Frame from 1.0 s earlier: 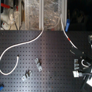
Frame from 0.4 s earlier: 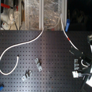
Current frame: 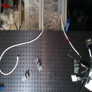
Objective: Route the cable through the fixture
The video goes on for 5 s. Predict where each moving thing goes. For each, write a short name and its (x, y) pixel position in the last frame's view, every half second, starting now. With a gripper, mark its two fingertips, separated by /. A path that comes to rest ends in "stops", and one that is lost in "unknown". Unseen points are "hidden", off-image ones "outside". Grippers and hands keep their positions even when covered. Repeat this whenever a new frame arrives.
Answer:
white cable with red mark: (42, 45) (42, 45) (41, 45) (40, 45) (40, 46) (40, 46) (41, 45) (42, 45) (41, 45) (41, 44) (40, 44)
robot's right gripper: (84, 65)/(84, 64) (80, 68)/(80, 67) (76, 67)/(76, 66) (72, 71)/(72, 70) (69, 73)/(70, 72) (70, 72)/(70, 72) (77, 70)/(77, 69) (81, 67)/(82, 66) (79, 66)/(79, 65) (76, 65)/(76, 65) (73, 63)/(74, 62)

